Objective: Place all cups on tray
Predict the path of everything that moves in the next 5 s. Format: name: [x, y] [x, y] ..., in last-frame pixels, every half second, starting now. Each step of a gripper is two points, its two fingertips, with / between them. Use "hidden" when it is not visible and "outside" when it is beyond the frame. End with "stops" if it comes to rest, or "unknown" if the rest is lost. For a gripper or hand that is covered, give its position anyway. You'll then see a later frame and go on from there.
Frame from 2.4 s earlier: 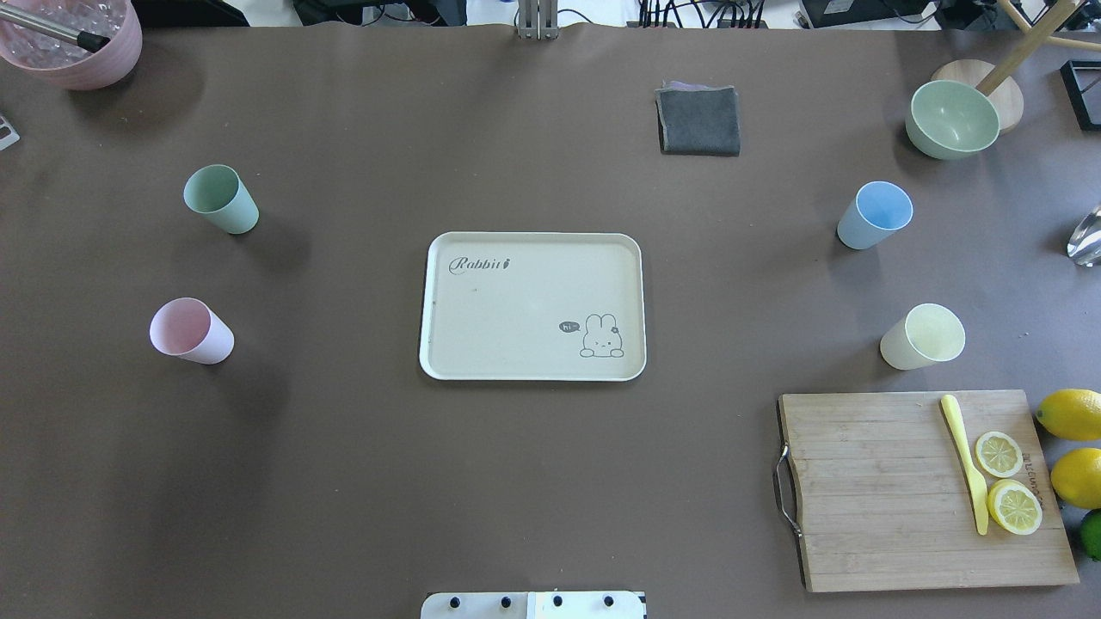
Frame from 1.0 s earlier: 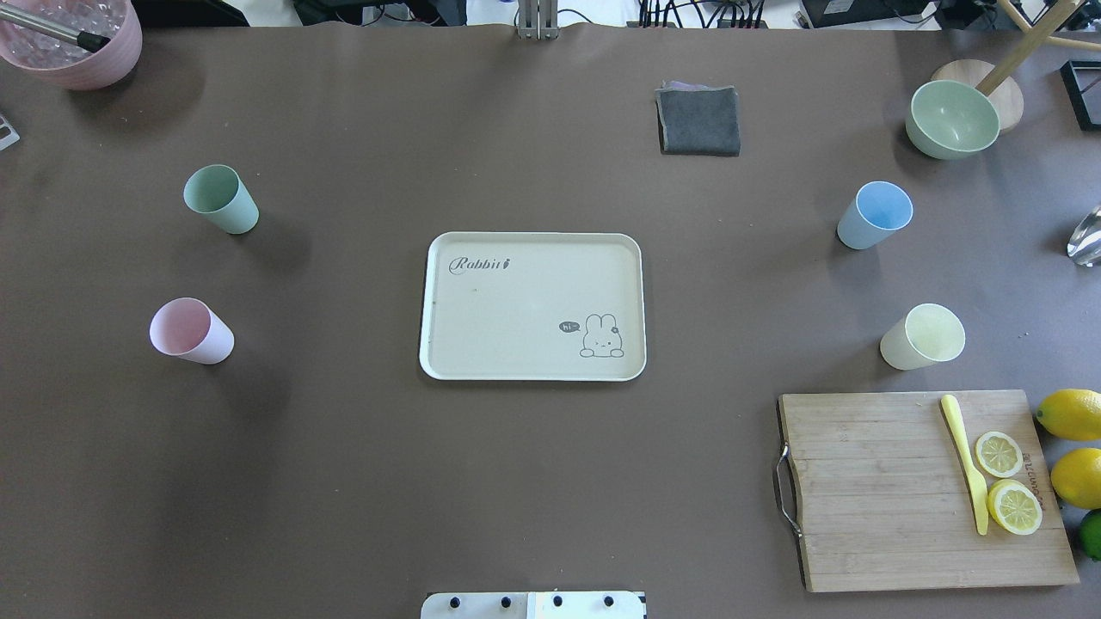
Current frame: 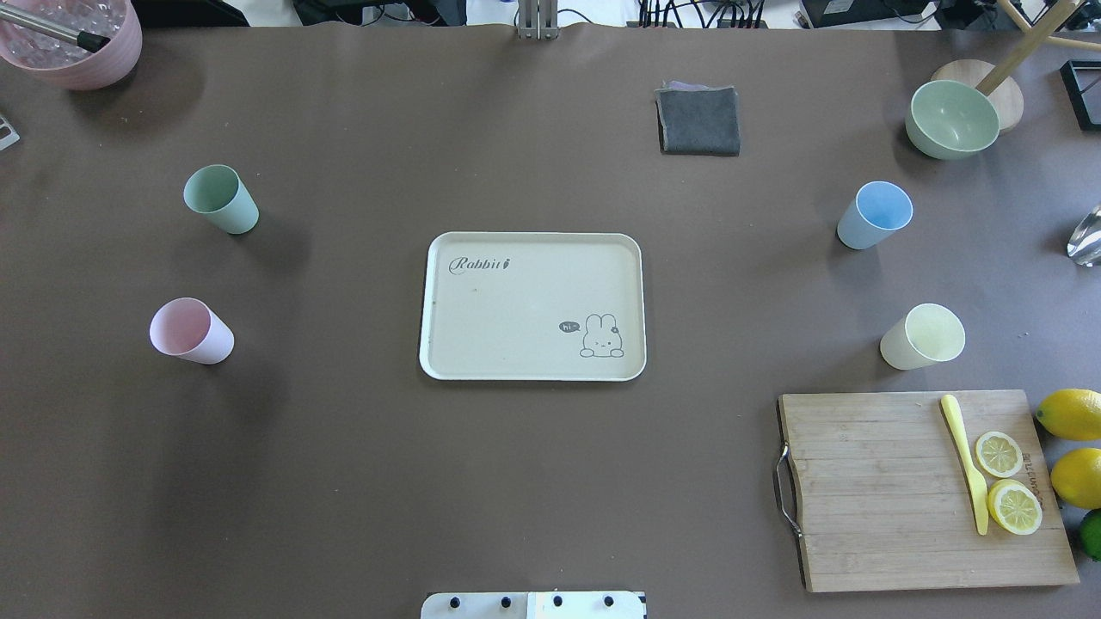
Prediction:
green cup: [220, 199] [220, 199] [220, 199] [220, 199] [227, 201] [242, 202] [283, 185] [351, 210] [418, 235] [453, 246] [452, 246]
robot's left gripper: outside [15, 123]/[72, 135] [144, 156]/[195, 161] [182, 183]/[215, 187] [192, 198]/[222, 204] [221, 203]/[223, 204] [270, 189]/[272, 190] [392, 227]/[394, 227] [427, 243]/[429, 243] [402, 228]/[440, 229] [228, 187]/[294, 199]
robot's right gripper: outside [1034, 146]/outside [988, 149]/[1058, 148] [986, 150]/[1056, 149] [987, 150]/[1057, 149] [988, 152]/[1058, 151] [989, 154]/[1060, 153] [990, 155]/[1061, 154] stops

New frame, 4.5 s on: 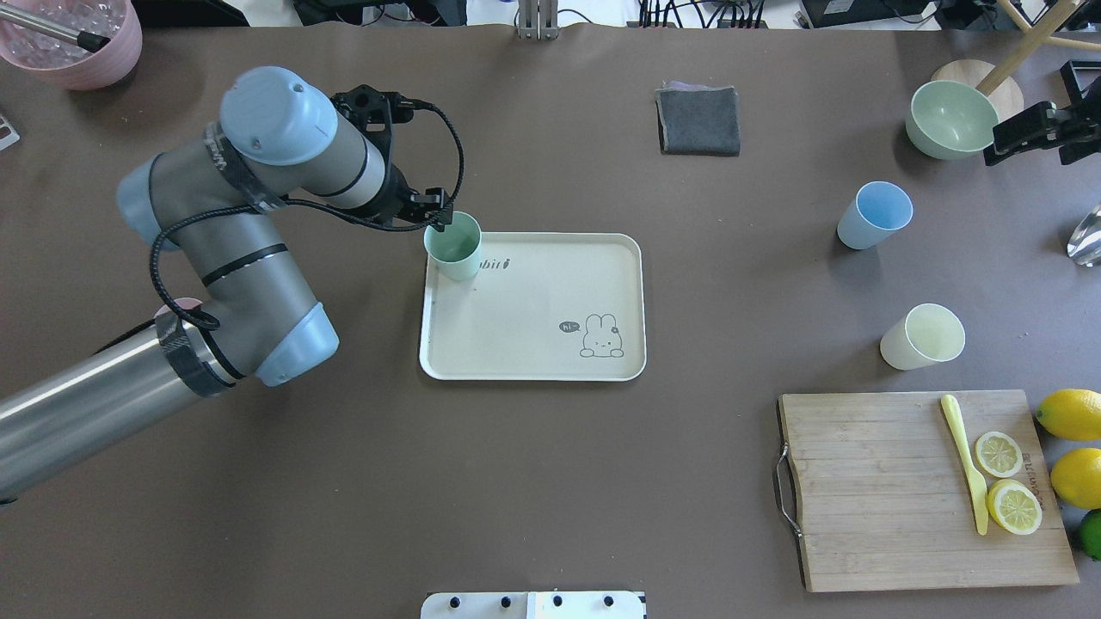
pink cup: [191, 330] [191, 330] [191, 330] [191, 330] [196, 328] [228, 325] [336, 333] [443, 341] [471, 340] [461, 330] [459, 328]
robot's left gripper: [390, 222]/[434, 224] [209, 187]/[275, 201] [88, 241]/[153, 261] [126, 288]/[186, 305] [156, 319]/[201, 332] [202, 318]/[204, 319] [296, 305]/[299, 305] [427, 344]/[429, 344] [444, 333]/[446, 333] [432, 318]/[453, 319] [348, 255]/[414, 259]
robot's right gripper: [988, 159]/[1059, 157] [988, 164]/[1058, 162] [986, 173]/[1056, 170] [984, 175]/[1051, 172] [983, 176]/[1050, 173] [984, 177]/[1050, 173] [986, 179]/[1053, 176] [989, 182]/[1056, 178] [989, 182]/[1056, 178] [987, 182]/[1054, 179] [956, 180]/[1021, 176]

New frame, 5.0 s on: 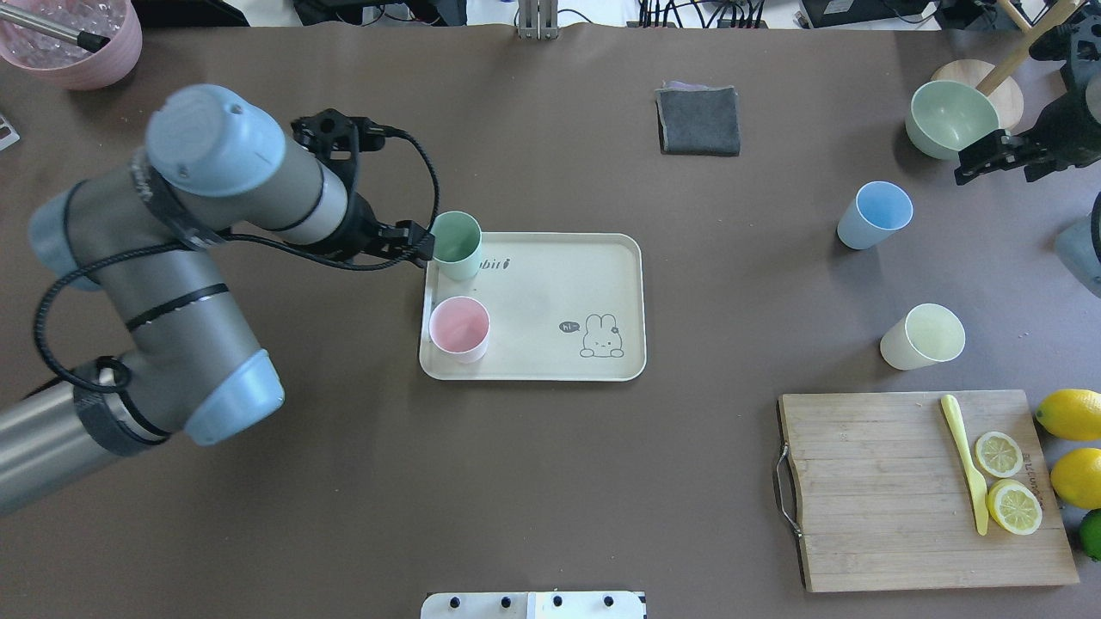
blue cup: [876, 215] [876, 215] [876, 215] [874, 215] [786, 212] [679, 212] [606, 243] stops
robot's left gripper: [356, 258]/[421, 262] [258, 227]/[324, 237] [251, 224]/[317, 235] [246, 228]/[312, 239] stops
robot's right gripper: [959, 180]/[1024, 176] [912, 199]/[973, 195] [885, 217]/[937, 217] [868, 221]/[885, 222] [825, 212]/[827, 212] [699, 220]/[701, 221] [628, 247]/[633, 248] [614, 223]/[667, 236] [735, 222]/[801, 230] [873, 267]/[941, 263] [949, 313]/[1014, 304]

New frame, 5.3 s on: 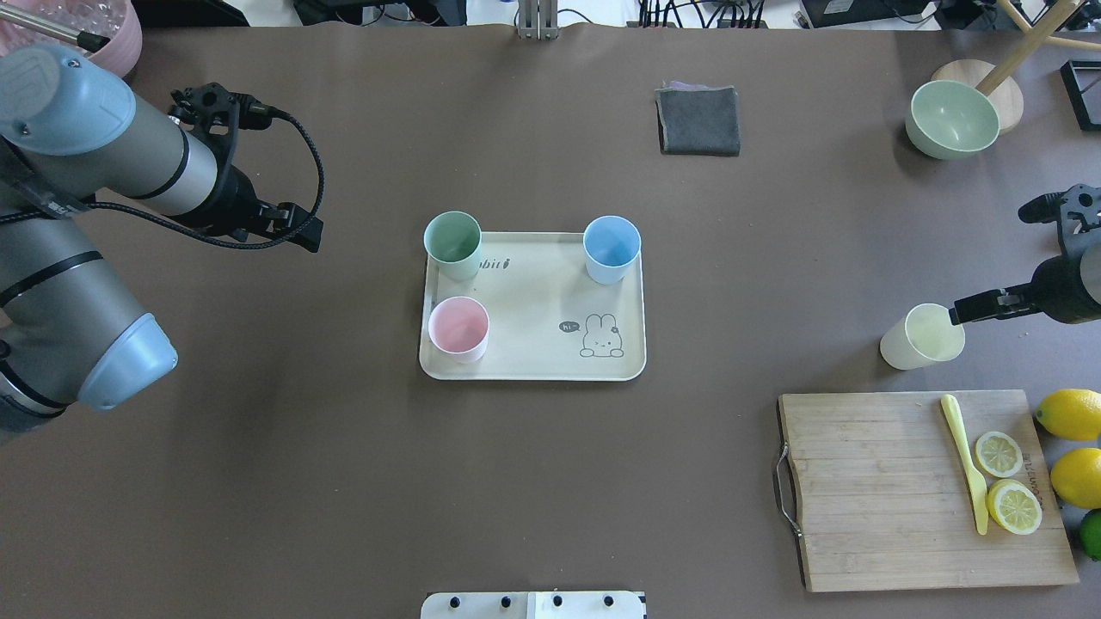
pale yellow cup: [924, 337] [922, 334] [914, 325] [848, 298] [732, 273] [643, 284] [631, 295] [619, 306] [611, 313] stops
robot's left gripper: [248, 234]/[313, 244] [248, 234]/[314, 244] [249, 234]/[315, 244] [251, 233]/[317, 243] [253, 234]/[318, 244] [254, 234]/[319, 244] [255, 233]/[320, 243] [246, 224]/[312, 234] [103, 178]/[172, 195] outside outside
robot's right gripper: [952, 317]/[1015, 308] [934, 316]/[990, 311] [929, 325]/[945, 323] [879, 297]/[881, 297] [743, 272]/[746, 273] [656, 294]/[658, 295] [622, 302]/[634, 305] [641, 245]/[707, 258] [826, 175]/[900, 175] [1070, 178]/outside outside

